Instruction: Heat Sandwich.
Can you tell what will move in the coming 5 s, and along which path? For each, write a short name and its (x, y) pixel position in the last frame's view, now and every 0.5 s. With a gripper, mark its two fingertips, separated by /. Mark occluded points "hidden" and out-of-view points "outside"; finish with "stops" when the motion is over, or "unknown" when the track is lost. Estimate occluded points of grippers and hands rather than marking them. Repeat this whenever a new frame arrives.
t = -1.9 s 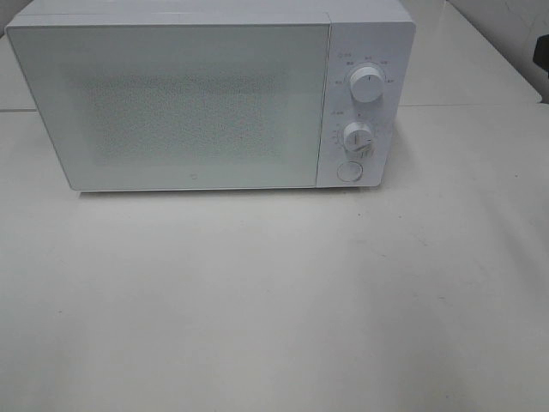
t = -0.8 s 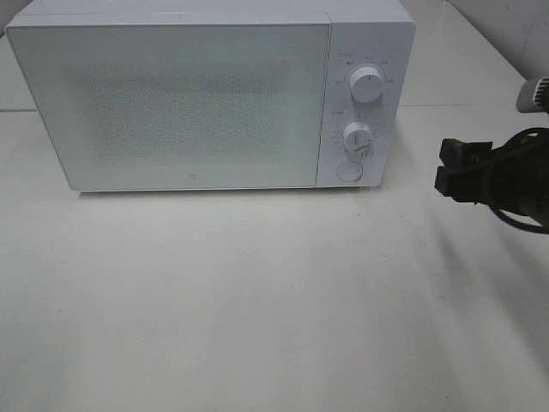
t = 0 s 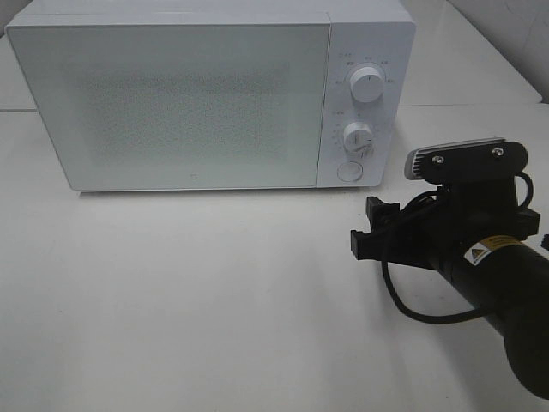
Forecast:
black robot gripper: (371, 202)/(472, 197) (381, 200)/(449, 201) (391, 198)/(426, 204) (401, 196)/(403, 208) (398, 200)/(400, 209) (372, 184)/(373, 192) (354, 175)/(355, 182) (352, 168)/(353, 175) (350, 167)/(351, 174) (348, 168)/(348, 174) (346, 167)/(347, 173)

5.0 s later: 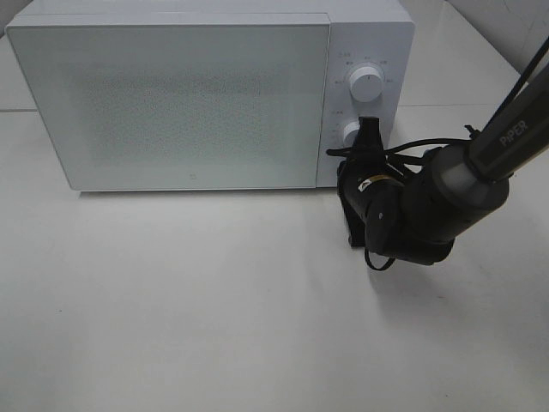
white microwave door: (182, 108) (148, 163) (105, 189) (99, 191) stops
black robot gripper: (346, 167)/(347, 173) (345, 166)/(346, 172) (345, 166)/(346, 172) (346, 163)/(347, 170) (350, 167)/(351, 174) (350, 190)/(351, 197) (337, 215)/(340, 220) (333, 219)/(339, 222) (356, 224)/(363, 223) (369, 234)/(370, 220) (370, 251)/(373, 208)

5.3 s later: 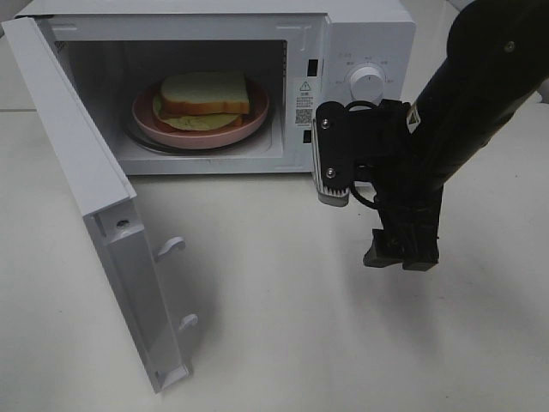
pink plate: (201, 114) (201, 114) (201, 114) (201, 114) (201, 114) (201, 114) (202, 113) (206, 110) (211, 106) (212, 109) (210, 116)
sandwich: (202, 100) (202, 100) (202, 100) (202, 100) (202, 100) (202, 100) (204, 100) (212, 99) (219, 98) (222, 101) (220, 108)
black robot gripper: (369, 261)/(374, 199) (353, 210)/(359, 154) (293, 189)/(300, 136) (259, 163)/(269, 115) (236, 161)/(246, 111) (214, 159)/(225, 111) (208, 162)/(218, 115) (211, 154)/(217, 123) (213, 147)/(216, 131) (218, 148)/(219, 138) (226, 155)/(227, 145)

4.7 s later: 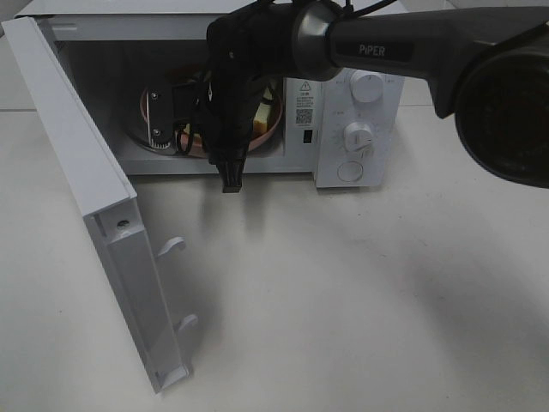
pink plate: (211, 112) (209, 118) (207, 130) (210, 137) (221, 140) (242, 146) (293, 171) (386, 206) (466, 218) (512, 227) (536, 233)
sandwich: (221, 104) (220, 111) (217, 121) (221, 127) (234, 128) (256, 133) (306, 157) (398, 191) (475, 205) hidden hidden
black robot gripper: (220, 151)/(221, 141) (230, 158)/(231, 148) (239, 169)/(239, 158) (252, 177)/(251, 166) (270, 180)/(269, 168) (298, 188)/(298, 176) (362, 216)/(361, 204) (468, 257)/(467, 244) outside outside outside

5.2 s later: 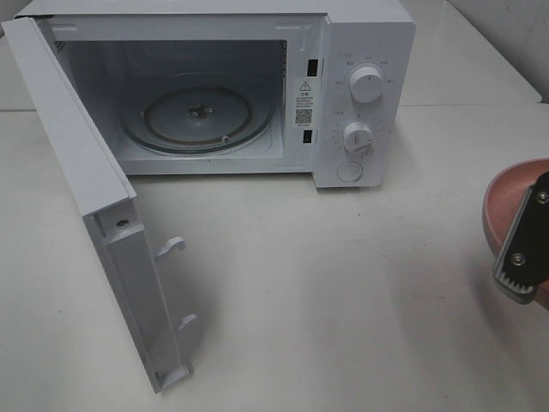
pink plate: (546, 236) (544, 221) (540, 210) hidden hidden (546, 253) stops
black robot gripper: outside (525, 247)/(531, 237) (501, 237)/(507, 228) outside outside (525, 270)/(532, 263) (525, 270)/(532, 263) (514, 270)/(539, 253) (499, 270)/(547, 240) (505, 232)/(547, 204) outside

